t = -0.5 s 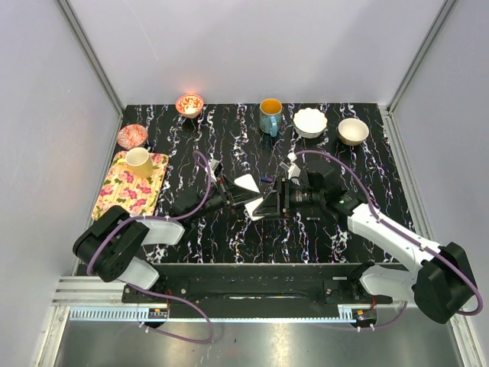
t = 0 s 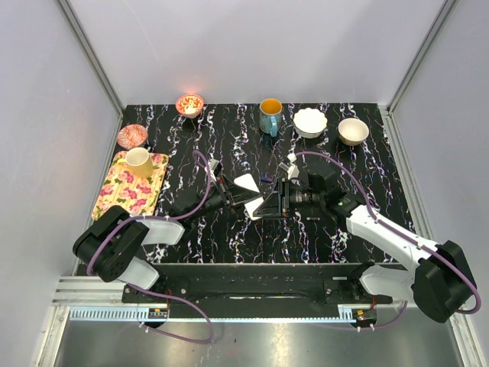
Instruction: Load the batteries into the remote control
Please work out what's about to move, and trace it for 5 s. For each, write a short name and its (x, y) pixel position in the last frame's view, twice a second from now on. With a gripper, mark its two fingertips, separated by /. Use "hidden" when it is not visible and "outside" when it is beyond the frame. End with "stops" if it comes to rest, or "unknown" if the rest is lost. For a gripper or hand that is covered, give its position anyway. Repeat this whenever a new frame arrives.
white remote control: (251, 197) (252, 197) (253, 197) (253, 195) (252, 191) (254, 190) (259, 190) (282, 184) (311, 176) (314, 182) (310, 184)
robot's left gripper: (261, 196)/(261, 194) (261, 195)/(261, 193) (264, 197)/(264, 195) (264, 194)/(264, 193) (264, 190)/(264, 189) (267, 192)/(267, 191) (268, 192)/(268, 190) (247, 190)/(244, 183) (217, 195)/(226, 190) (204, 208)/(219, 202) (202, 212)/(218, 206)
robot's right gripper: (254, 214)/(257, 215) (255, 214)/(257, 216) (254, 215)/(256, 217) (254, 212)/(256, 214) (255, 206)/(257, 208) (257, 203)/(258, 206) (259, 202)/(260, 203) (274, 190)/(277, 191) (315, 184)/(319, 184) (315, 184)/(319, 182) (295, 189)/(314, 184)

